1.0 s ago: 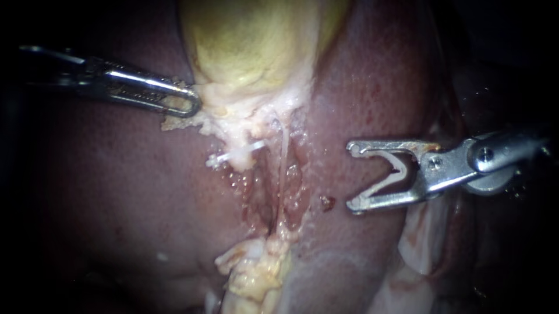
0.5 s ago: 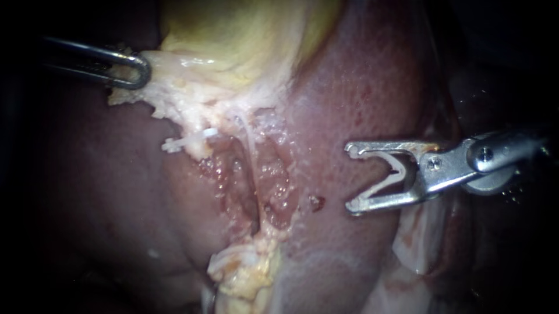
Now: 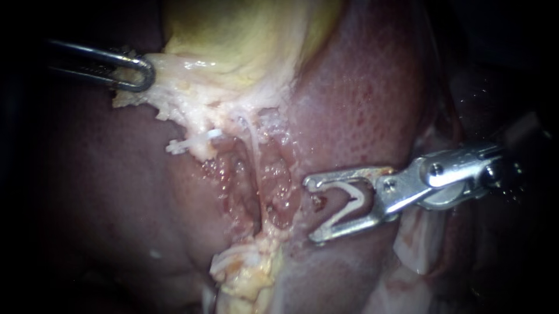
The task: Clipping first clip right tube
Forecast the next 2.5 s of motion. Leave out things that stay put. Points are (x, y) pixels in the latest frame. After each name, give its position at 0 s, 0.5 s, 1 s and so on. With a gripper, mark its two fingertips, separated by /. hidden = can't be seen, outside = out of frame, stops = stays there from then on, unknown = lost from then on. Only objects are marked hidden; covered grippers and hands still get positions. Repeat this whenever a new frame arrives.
white surgical clip: (341, 203) (309, 201) (279, 207) (262, 219) (270, 225) (269, 227)
right gripper: (305, 181)/(312, 240) (278, 184)/(284, 234) (249, 189)/(254, 236) (231, 198)/(236, 248) (235, 210)/(239, 251) (235, 220)/(238, 242)

